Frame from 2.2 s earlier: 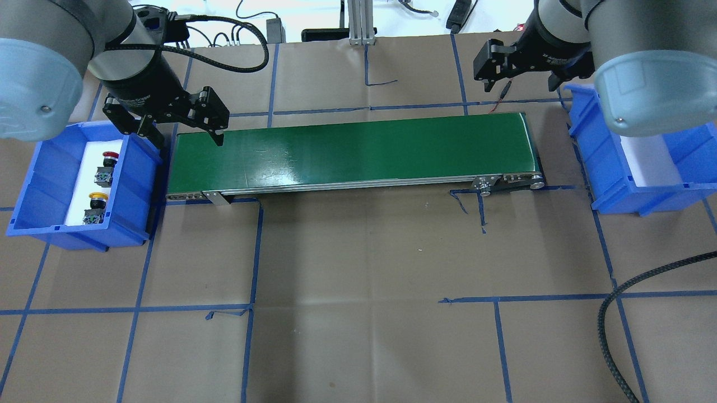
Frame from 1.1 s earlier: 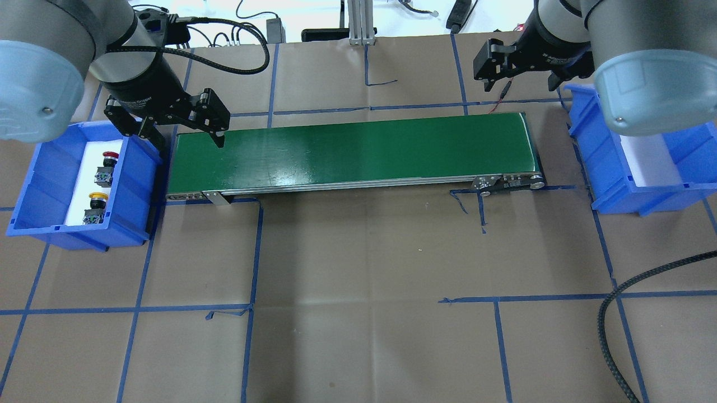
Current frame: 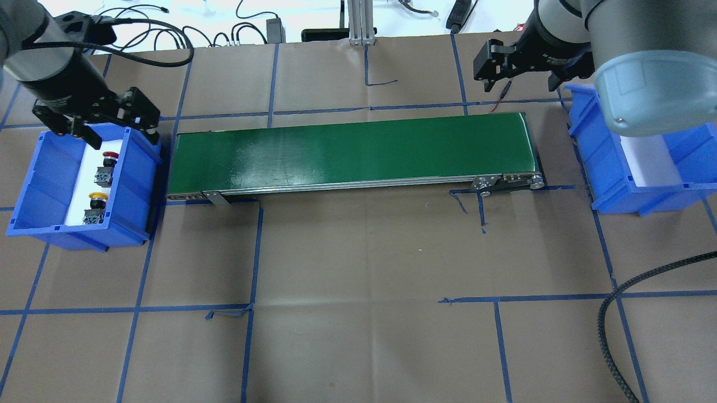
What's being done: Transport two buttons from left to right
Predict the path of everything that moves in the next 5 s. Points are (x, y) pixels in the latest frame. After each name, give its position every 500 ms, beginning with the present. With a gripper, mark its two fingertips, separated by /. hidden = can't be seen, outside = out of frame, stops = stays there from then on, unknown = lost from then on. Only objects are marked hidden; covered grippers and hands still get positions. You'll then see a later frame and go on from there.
yellow-capped push button: (95, 208) (95, 208) (95, 208) (95, 208) (95, 208) (95, 208) (95, 208) (95, 208) (87, 203) (67, 180) (50, 135)
robot's left gripper: (69, 147)/(121, 144) (4, 165)/(52, 164) outside/(34, 173) (18, 179)/(59, 178) (46, 196)/(86, 195) (65, 208)/(103, 206) (72, 209)/(109, 208) (82, 211)/(105, 209) (78, 204)/(95, 203) (55, 181)/(74, 181) (36, 136)/(56, 136)

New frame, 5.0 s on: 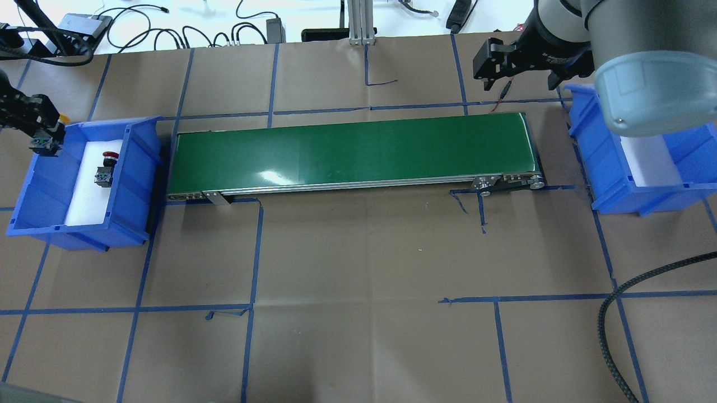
yellow-capped push button: (49, 135) (121, 122) (193, 136) (213, 148) (219, 154) (230, 156) (242, 155) (253, 154) (264, 153) (274, 153) (284, 153)
robot's left gripper: (36, 136)/(56, 136) (109, 117)/(129, 116) (181, 132)/(200, 132) (204, 146)/(222, 145) (211, 155)/(229, 154) (191, 140)/(231, 138) (165, 115)/(211, 113) (134, 107)/(181, 104) (74, 117)/(118, 116) (29, 136)/(71, 136) (43, 143)/(82, 143)

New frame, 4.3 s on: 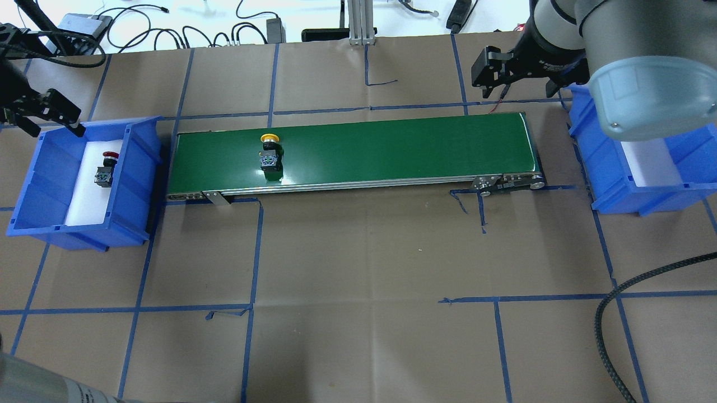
yellow-capped push button: (270, 153) (280, 153) (291, 152) (300, 151) (311, 151) (322, 150) (332, 149) (342, 148) (351, 148) (361, 147) (369, 147)
red-capped push button: (106, 169) (106, 169) (106, 169) (106, 169) (105, 168) (96, 162) (87, 156) (67, 143) (67, 134) (131, 123) (177, 121)
robot's left gripper: (38, 129)/(80, 129) (35, 140)/(75, 140) (55, 150)/(93, 151) (73, 165)/(110, 166) (83, 168)/(118, 169) (93, 164)/(117, 165) (89, 152)/(102, 153) (60, 135)/(74, 135) (60, 124)/(74, 124) (120, 113)/(135, 112) (180, 116)/(195, 114)
robot's right gripper: (487, 92)/(545, 92) (487, 92)/(545, 92) (487, 92)/(545, 92) (487, 92)/(545, 92) (487, 92)/(545, 93) (487, 92)/(544, 92) (480, 102)/(534, 102) (475, 111)/(526, 111) (460, 98)/(507, 98) (443, 98)/(488, 99) (436, 100)/(479, 102)

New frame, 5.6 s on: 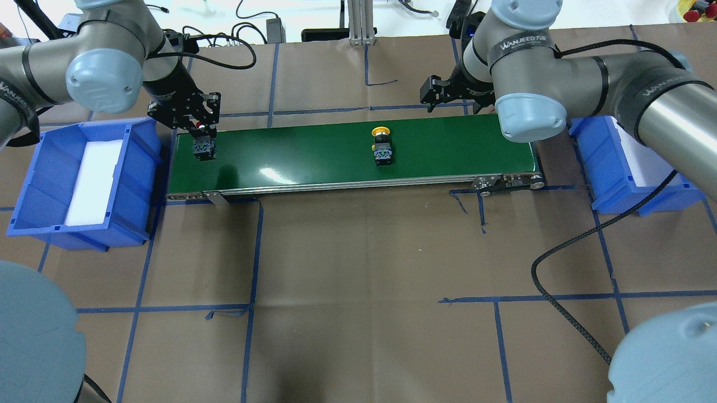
yellow-capped push button: (382, 146) (393, 145) (402, 144) (410, 144) (421, 143) (434, 143) (444, 143) (451, 139) (474, 118) (567, 84) (638, 90)
red-capped push button: (204, 142) (211, 154) (213, 156) (215, 157) (227, 157) (239, 156) (249, 156) (258, 155) (267, 154) (276, 154) (285, 153)
robot's left gripper: (197, 135)/(212, 134) (204, 148)/(218, 147) (202, 151)/(217, 149) (182, 133)/(218, 130) (162, 111)/(207, 106) (149, 113)/(201, 107) (152, 125)/(206, 120) (156, 128)/(211, 123) stops
robot's right gripper: (431, 107)/(473, 110) (431, 111)/(473, 113) (431, 124)/(472, 126) (429, 126)/(470, 128) (429, 134)/(469, 136) (428, 137)/(468, 139) (429, 147)/(468, 149) (435, 152)/(460, 153) (451, 129)/(469, 130) (549, 89)/(570, 90) (645, 100)/(667, 99)

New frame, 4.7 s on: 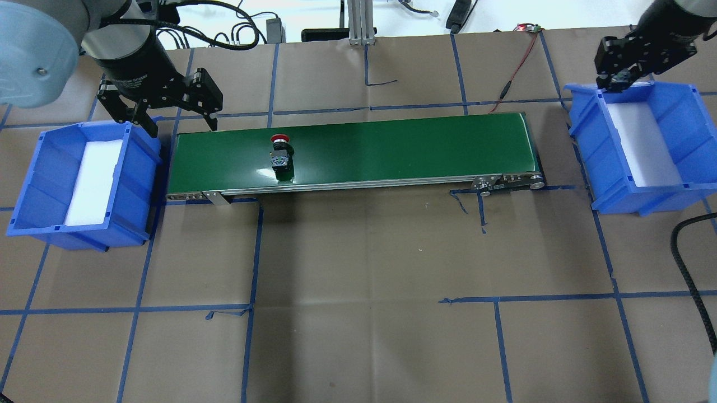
yellow-capped push button: (620, 71) (652, 105) (672, 131) (655, 148) (643, 162) stops
red-capped push button: (280, 153) (289, 153) (297, 152) (308, 152) (317, 151) (325, 151) (333, 150) (341, 149) (349, 149) (359, 148) (369, 147)
robot's right gripper: (598, 85)/(620, 85) (664, 121)/(684, 119) (666, 151)/(686, 148) (648, 164)/(666, 161) (635, 176)/(652, 174) (632, 179)/(652, 177) (634, 166)/(672, 161) (654, 116)/(699, 108) (632, 83)/(679, 76) (594, 61)/(648, 57) (559, 62)/(614, 60)

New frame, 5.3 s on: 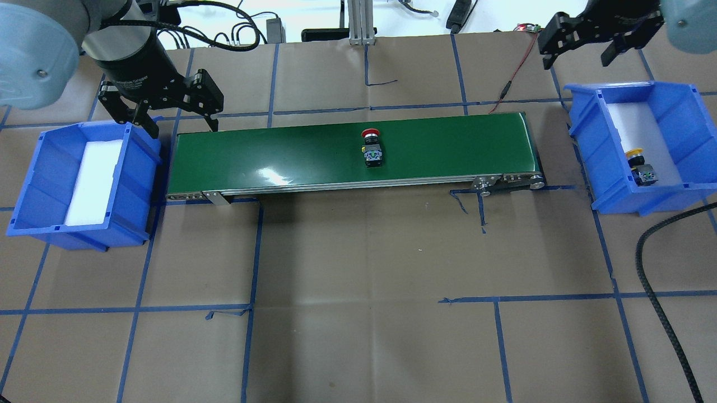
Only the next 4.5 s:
red-capped push button: (372, 147) (384, 147) (394, 146) (407, 146) (416, 145) (426, 144) (435, 144) (445, 142) (466, 119) (501, 73)
robot's right gripper: (520, 71)/(573, 69) (470, 80)/(522, 78) (467, 84)/(518, 83) (456, 101)/(503, 102) (433, 105)/(474, 108) (422, 116)/(462, 120) (417, 136)/(456, 140) (429, 143)/(454, 145) (452, 119)/(472, 119) (493, 68)/(515, 67)

